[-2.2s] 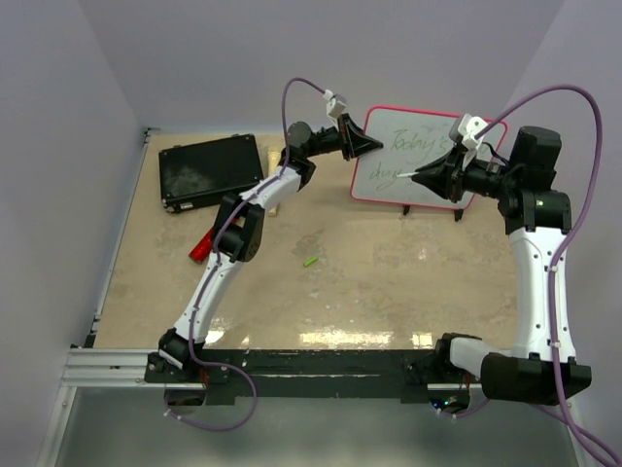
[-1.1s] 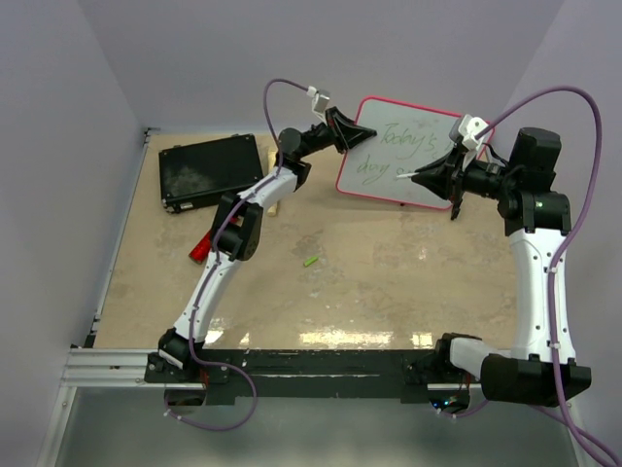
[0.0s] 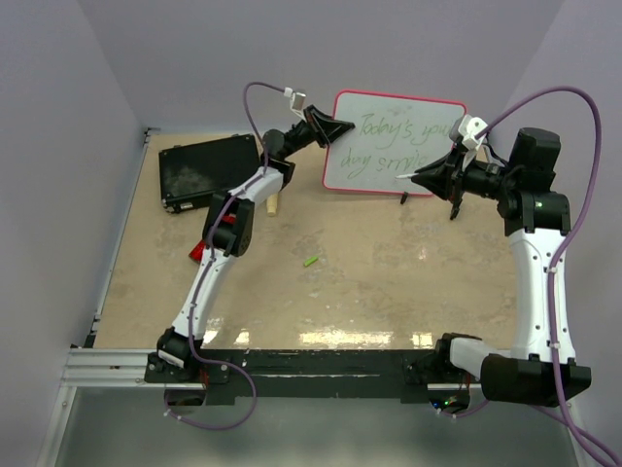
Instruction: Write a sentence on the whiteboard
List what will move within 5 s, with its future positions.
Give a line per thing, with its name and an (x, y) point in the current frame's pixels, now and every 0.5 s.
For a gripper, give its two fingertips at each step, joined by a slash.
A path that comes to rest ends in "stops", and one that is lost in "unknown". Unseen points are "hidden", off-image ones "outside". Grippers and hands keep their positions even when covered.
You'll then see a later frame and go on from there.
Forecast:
red-framed whiteboard: (392, 144) (385, 148) (378, 159) (374, 168) (381, 161) (393, 152) (418, 148) (420, 166) (416, 169) (412, 173) (409, 176)
robot's left gripper: (353, 122)/(353, 123) (345, 132)/(345, 132) (337, 149)/(337, 149) (335, 146)/(336, 146) (345, 144)/(345, 144) (350, 130)/(351, 130) (379, 128)/(379, 128) (380, 147)/(380, 148) (370, 161)/(371, 161) (368, 165)/(369, 165) (369, 177)/(373, 180)

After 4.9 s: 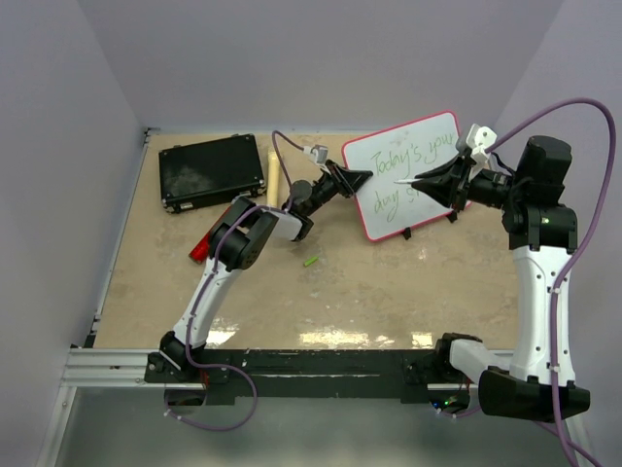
white marker pen: (421, 180) (421, 180) (420, 183) (420, 186) (416, 195) (415, 197) (415, 198) (414, 199) (390, 218) (367, 235) (361, 238)
green marker cap: (310, 261) (310, 261) (310, 261) (310, 261) (310, 261) hidden hidden hidden (321, 256) (331, 253) (334, 257)
robot's left gripper: (370, 172)/(372, 173) (367, 183)/(377, 189) (353, 195)/(368, 203) (322, 206)/(337, 216) (301, 232)/(318, 243) (306, 252)/(315, 261) (308, 261)/(313, 266) (306, 268)/(306, 268) (321, 258)/(322, 258) (332, 252)/(332, 253) (333, 258)/(334, 258)
robot's right gripper: (414, 181)/(416, 177) (414, 181)/(416, 177) (414, 181)/(416, 178) (413, 186)/(415, 182) (408, 196)/(410, 192) (407, 197)/(409, 194) (407, 198)/(409, 194) (406, 199)/(408, 196) (379, 226)/(380, 223) (360, 241)/(360, 238) (356, 241)/(356, 238)

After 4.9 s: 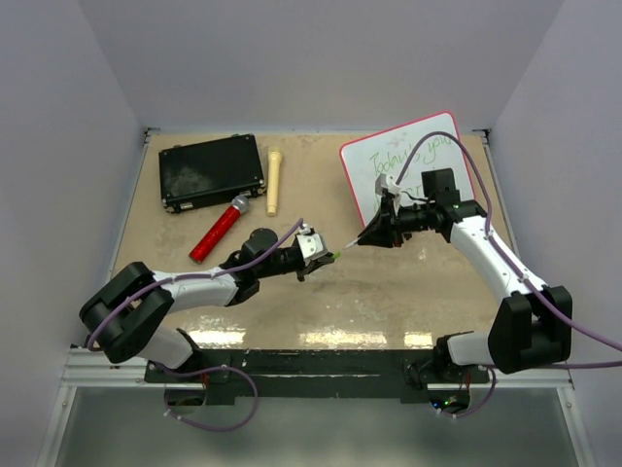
robot's left gripper: (333, 257)/(333, 258) (334, 258)/(334, 258) (334, 258)/(334, 259) (334, 257)/(335, 257) (334, 258)/(334, 259) (333, 257)/(334, 258) (332, 256)/(332, 256) (333, 257)/(333, 257) (337, 256)/(337, 256) (339, 254)/(339, 254) (319, 233)/(333, 266)
robot's right gripper: (358, 241)/(358, 238) (355, 241)/(355, 238) (353, 243)/(353, 240) (353, 242)/(353, 239) (354, 241)/(354, 238) (354, 241)/(354, 238) (353, 242)/(353, 239) (350, 246)/(350, 243) (346, 249)/(346, 246) (344, 247)/(344, 245) (343, 253)/(343, 251)

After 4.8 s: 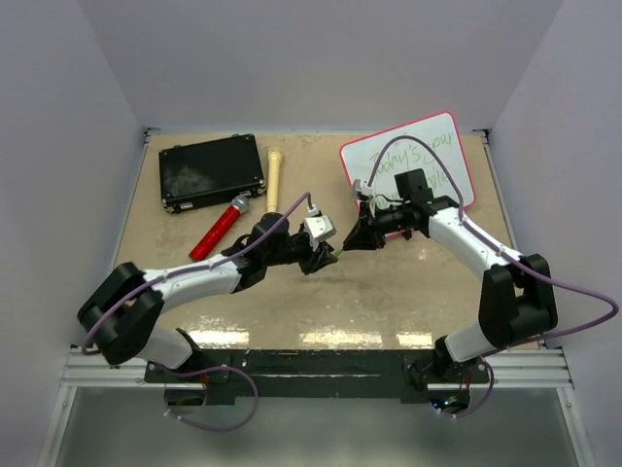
white marker pen: (354, 242) (351, 245) (349, 248) (347, 247) (330, 250) (308, 256) hidden hidden hidden (259, 268) (259, 268)
green marker cap: (336, 254) (336, 258) (335, 263) hidden hidden hidden hidden hidden hidden (252, 283) (252, 283)
robot's left gripper: (334, 250)/(338, 259) (311, 241)/(328, 272) (325, 248)/(338, 276) (338, 257)/(338, 258) (318, 271)/(319, 272) (286, 271)/(288, 272) (265, 279)/(267, 280) (256, 281)/(263, 283) (256, 258)/(283, 265) (229, 197)/(265, 210) (225, 212)/(260, 225)
robot's right gripper: (343, 247)/(343, 245) (343, 254)/(343, 252) (342, 255)/(342, 252) (341, 252)/(341, 250) (360, 248)/(365, 222) (369, 240)/(377, 210) (370, 239)/(378, 210) (370, 239)/(378, 210) (375, 235)/(385, 206) (401, 180)/(432, 157) (426, 157)/(466, 150)

